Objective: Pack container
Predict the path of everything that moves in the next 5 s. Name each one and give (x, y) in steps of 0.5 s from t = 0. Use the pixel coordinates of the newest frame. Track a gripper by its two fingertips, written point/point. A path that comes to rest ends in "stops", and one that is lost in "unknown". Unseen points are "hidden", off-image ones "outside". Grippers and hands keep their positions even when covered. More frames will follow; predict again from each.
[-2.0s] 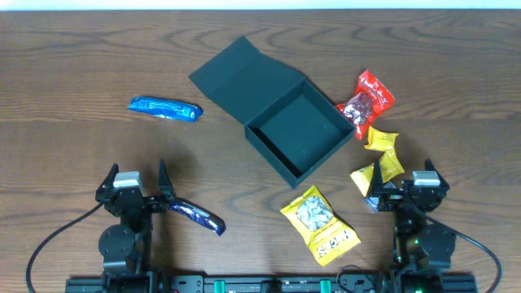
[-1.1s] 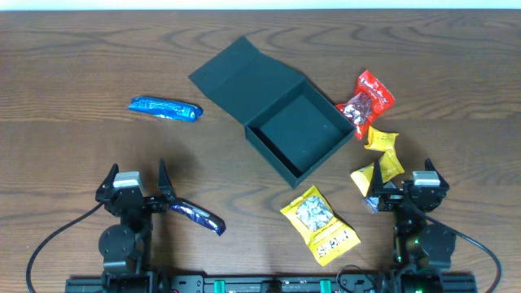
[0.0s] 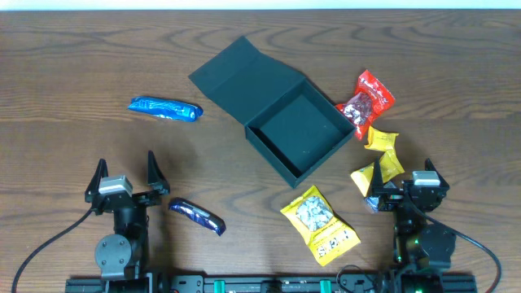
robot's left gripper: (104, 160)/(149, 152) (117, 161)/(160, 157) (116, 165)/(159, 161) (112, 163)/(156, 158) (131, 197)/(170, 189) (136, 214)/(174, 205) stops
robot's right gripper: (378, 160)/(424, 160) (378, 160)/(424, 160) (378, 160)/(424, 160) (391, 165)/(441, 166) (389, 175)/(438, 177) (358, 219)/(400, 214) (356, 213)/(397, 199) (318, 187)/(357, 175) (303, 210)/(332, 178) (295, 217)/(329, 193) (299, 233)/(331, 210)

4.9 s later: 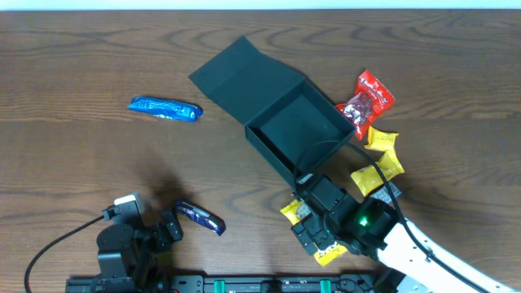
large yellow snack bag: (320, 225) (320, 225) (320, 225) (318, 225) (316, 225) (309, 227) (301, 230) (303, 229) (290, 212) (272, 191) (262, 179)
robot's right gripper: (299, 233)/(331, 208) (306, 235)/(343, 222) (310, 232)/(340, 226) (303, 229)/(338, 225) (300, 223)/(334, 223) (283, 220)/(318, 212) (280, 221)/(300, 213) (283, 220)/(297, 214) (272, 201)/(284, 196) (268, 186)/(275, 185) (259, 171)/(262, 172)

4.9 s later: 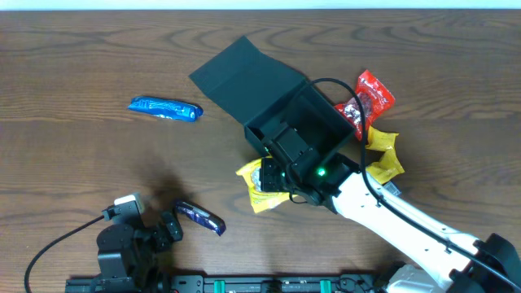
large yellow snack bag: (264, 183) (254, 163) (273, 148) (292, 132) (300, 121) (302, 125) (303, 132) (303, 136) stops
robot's right gripper: (263, 175)/(266, 176) (255, 155)/(256, 155) (271, 137)/(271, 137) (298, 130)/(298, 130) (302, 120)/(302, 120) (306, 112)/(306, 120) (290, 78)/(318, 90) (298, 145)/(321, 109) (319, 121)/(326, 79) (324, 143)/(322, 103) (316, 154)/(308, 118)

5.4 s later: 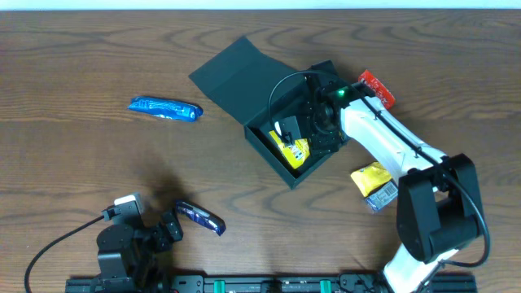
large yellow snack bag: (303, 138) (304, 138) (303, 134) (299, 126) (294, 120) (293, 117) (296, 112) (300, 112) (300, 119) (300, 125) (300, 125)
robot's right gripper: (313, 150)/(305, 119) (309, 144)/(306, 131) (306, 138)/(306, 138) (298, 120)/(298, 120) (296, 112)/(296, 112) (291, 106)/(291, 106) (300, 97)/(300, 97) (310, 95)/(310, 95) (312, 106)/(312, 106) (311, 118)/(311, 118) (302, 134)/(302, 134)

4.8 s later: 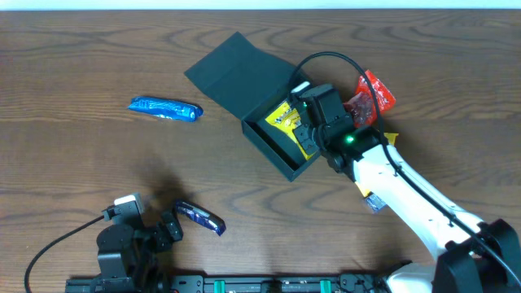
large yellow snack bag: (300, 125) (300, 125) (302, 124) (308, 119) stops
robot's right gripper: (308, 122)/(308, 122) (285, 143)/(285, 143) (298, 128)/(298, 128) (302, 124)/(302, 124) (301, 102)/(301, 102) (355, 88)/(384, 107) (367, 90)/(380, 124) (362, 80)/(375, 114) (361, 90)/(375, 123) (361, 98)/(372, 119) (363, 100)/(370, 110)

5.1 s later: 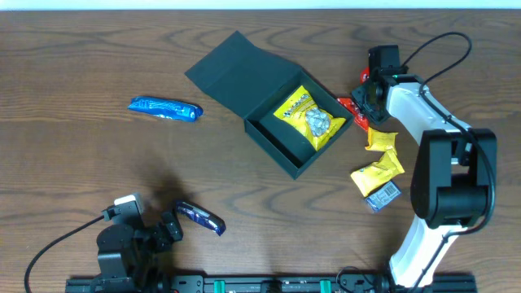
red snack bag: (366, 98) (352, 99) (315, 108) (294, 129) (286, 133) (283, 133) (283, 133) (283, 133) (282, 132) (277, 130) (276, 129)
robot's right gripper: (363, 102)/(370, 111) (366, 94)/(378, 102) (319, 109)/(331, 107) (292, 131)/(305, 123) (287, 133)/(298, 126) (280, 137)/(298, 124) (294, 124)/(294, 124) (289, 128)/(289, 128) (275, 141)/(275, 141) (266, 131)/(266, 131) (260, 134)/(260, 134)

